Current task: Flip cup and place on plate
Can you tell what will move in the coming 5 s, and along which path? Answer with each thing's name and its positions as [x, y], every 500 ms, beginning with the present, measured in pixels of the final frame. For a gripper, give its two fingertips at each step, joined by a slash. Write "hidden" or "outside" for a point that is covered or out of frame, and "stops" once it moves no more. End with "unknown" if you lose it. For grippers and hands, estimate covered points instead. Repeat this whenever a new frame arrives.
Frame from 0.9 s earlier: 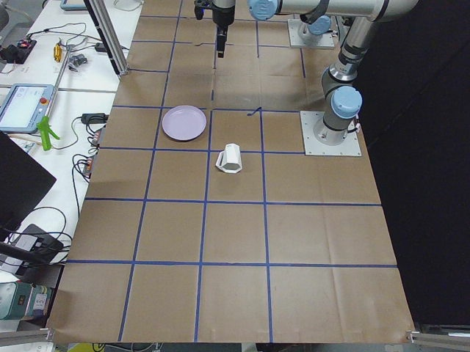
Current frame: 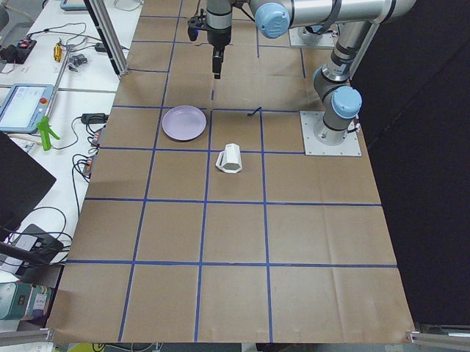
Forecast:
white faceted cup: [230, 158] [230, 158] [230, 158] [230, 158] hidden hidden hidden hidden hidden [186, 105] [185, 107]
robot gripper: [217, 79]/[217, 75] [219, 111]/[220, 106] [222, 142]/[223, 137] [225, 166]/[225, 160] [228, 166]/[228, 157] [229, 168]/[229, 158] [229, 166]/[229, 159] [223, 154]/[223, 149] [208, 130]/[209, 126] [194, 106]/[195, 103] [189, 99]/[191, 97]

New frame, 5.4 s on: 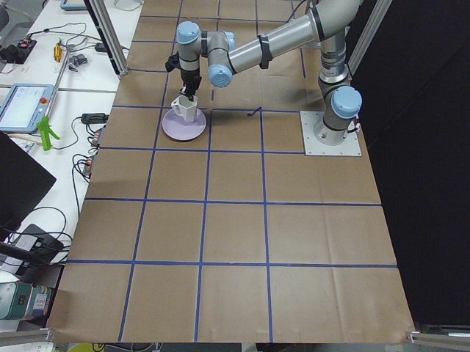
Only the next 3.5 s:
white faceted cup: [185, 109] [186, 113] stops
robot gripper: [189, 101]/[192, 100] [190, 106]/[192, 105] [191, 111]/[193, 110] [190, 111]/[194, 107] [188, 110]/[195, 104] [193, 98]/[200, 91] [203, 75]/[208, 69] [213, 54]/[216, 48]

